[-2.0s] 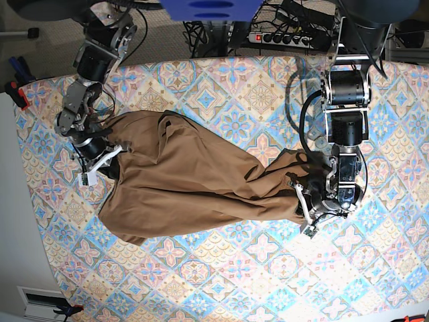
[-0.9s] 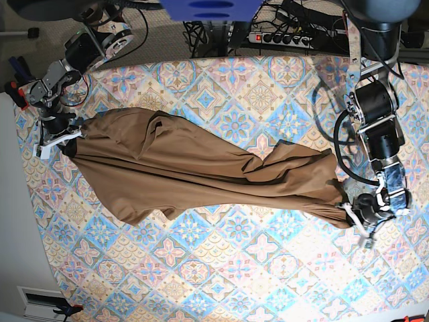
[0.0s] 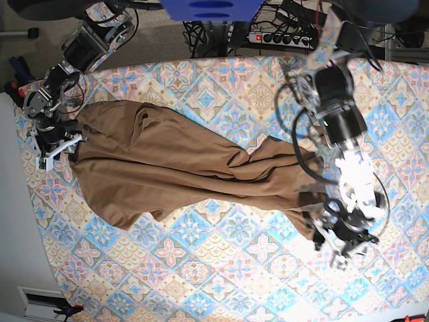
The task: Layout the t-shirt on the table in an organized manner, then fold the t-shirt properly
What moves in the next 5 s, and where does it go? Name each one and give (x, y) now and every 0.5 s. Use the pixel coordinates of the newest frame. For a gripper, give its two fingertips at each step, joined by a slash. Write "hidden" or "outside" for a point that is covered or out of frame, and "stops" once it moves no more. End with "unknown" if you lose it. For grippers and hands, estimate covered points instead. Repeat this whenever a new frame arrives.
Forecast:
brown t-shirt: (186, 167) (186, 167) (186, 167) (186, 167) (188, 165) (200, 156) (210, 153) (214, 146) (215, 145) stops
robot's left gripper: (342, 257)/(321, 251) (313, 199)/(292, 188) (276, 166)/(260, 148) (272, 161)/(260, 146) (290, 147)/(289, 146) (325, 118)/(325, 117) (314, 94)/(314, 93) (325, 70)/(325, 69) (356, 109)/(353, 101) (345, 153)/(339, 142) (322, 227)/(310, 221)
robot's right gripper: (75, 150)/(61, 147) (75, 151)/(61, 148) (76, 151)/(62, 148) (76, 150)/(62, 148) (75, 151)/(61, 148) (74, 166)/(59, 165) (139, 156)/(125, 160) (132, 189)/(118, 189) (125, 189)/(111, 189) stops

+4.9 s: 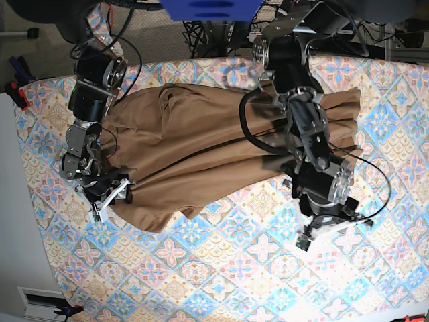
robot's left gripper: (325, 228)/(313, 222) (334, 204)/(323, 202) (328, 181)/(320, 176) (354, 183)/(351, 182) (355, 183)/(355, 183) (353, 172)/(353, 172) (358, 175)/(358, 175) (359, 172)/(359, 172) (360, 170)/(360, 170) (357, 178)/(357, 178) (356, 173)/(353, 172)
robot's right gripper: (125, 189)/(111, 189) (125, 188)/(110, 189) (124, 188)/(110, 188) (125, 182)/(111, 182) (125, 182)/(111, 182) (120, 182)/(105, 182) (119, 181)/(105, 182) (120, 179)/(105, 180) (117, 178)/(102, 179) stops

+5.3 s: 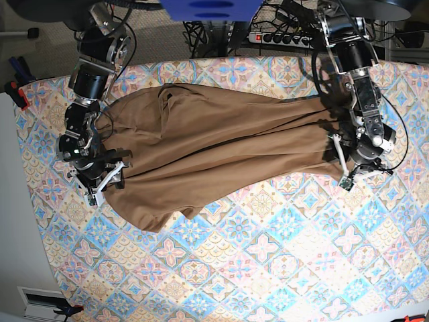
brown t-shirt: (218, 146) (218, 146) (218, 146) (218, 146) (218, 146) (219, 150) (220, 155) (217, 156) stops
robot's left gripper: (353, 175)/(342, 169) (349, 168)/(339, 161) (358, 167)/(348, 159) (353, 162)/(343, 155) (349, 176)/(341, 170) (341, 219)/(340, 219) (314, 249)/(314, 248) (350, 205)/(350, 205) (342, 224)/(332, 220) (344, 222)/(330, 215) (354, 173)/(339, 165)
robot's right gripper: (117, 175)/(102, 176) (117, 175)/(102, 176) (117, 175)/(102, 176) (117, 175)/(103, 176) (117, 176)/(103, 176) (117, 176)/(103, 176) (118, 172)/(103, 173) (107, 174)/(92, 172) (87, 185)/(71, 181) (82, 165)/(64, 165) (139, 99)/(121, 103)

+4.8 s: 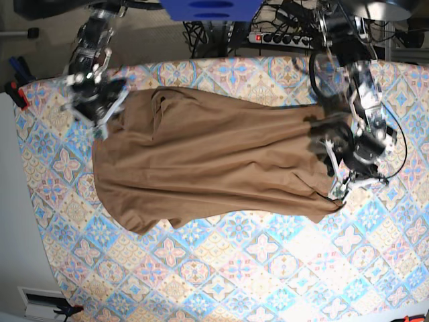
brown t-shirt: (214, 158) (217, 159) (217, 159) (216, 159) (216, 159) (216, 158) (207, 159) (189, 159) stops
robot's left gripper: (344, 190)/(329, 181) (359, 169)/(344, 161) (367, 168)/(352, 160) (367, 167)/(352, 160) (362, 165)/(347, 158) (362, 165)/(347, 158) (362, 161)/(347, 154) (345, 140)/(330, 133) (322, 101)/(308, 94) (298, 93)/(284, 85) (280, 89)/(280, 89)
robot's right gripper: (108, 111)/(91, 112) (137, 116)/(119, 119) (111, 129)/(94, 132) (149, 132)/(132, 138) (171, 125)/(154, 132) (171, 107)/(154, 114) (158, 113)/(158, 113) (105, 113)/(105, 113) (112, 115)/(111, 116) stops

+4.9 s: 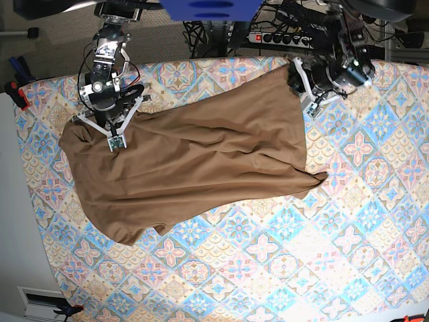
robot's left gripper: (285, 90)/(280, 87) (281, 85)/(280, 85) (316, 114)/(315, 114) (334, 126)/(333, 126) (340, 143)/(340, 143) (325, 165)/(325, 164) (323, 169)/(323, 169) (308, 124)/(299, 117) (301, 117)/(293, 112) (272, 136)/(255, 122) (309, 118)/(297, 114)
robot's right gripper: (112, 114)/(112, 115) (112, 114)/(111, 115) (110, 112)/(109, 112) (103, 118)/(102, 118) (96, 128)/(95, 128) (93, 152)/(92, 152) (93, 154)/(92, 154) (94, 153)/(93, 153) (95, 153)/(95, 153) (106, 150)/(106, 150) (107, 149)/(106, 149)

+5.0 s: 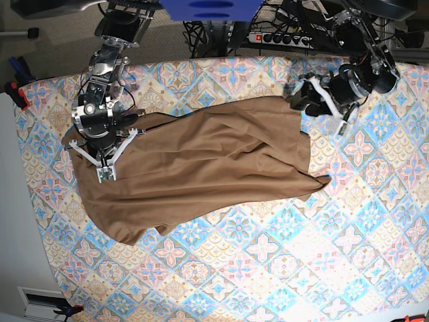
brown t-shirt: (187, 165) (187, 165) (187, 165) (187, 164) (191, 153) stops
robot's left gripper: (309, 118)/(297, 114) (312, 119)/(297, 114) (288, 124)/(274, 117) (285, 117)/(285, 117) (264, 63)/(263, 62) (275, 85)/(274, 85) (303, 132)/(302, 132) (302, 123)/(302, 123) (317, 127)/(311, 124) (320, 136)/(314, 133) (320, 148)/(301, 137)
robot's right gripper: (107, 149)/(106, 149) (109, 135)/(108, 135) (109, 137)/(109, 137) (109, 138)/(109, 138) (103, 140)/(102, 140) (92, 146)/(91, 146) (92, 146)/(91, 146) (103, 134)/(102, 134) (106, 152)/(93, 153) (112, 191)/(99, 193) (122, 185)/(103, 191)

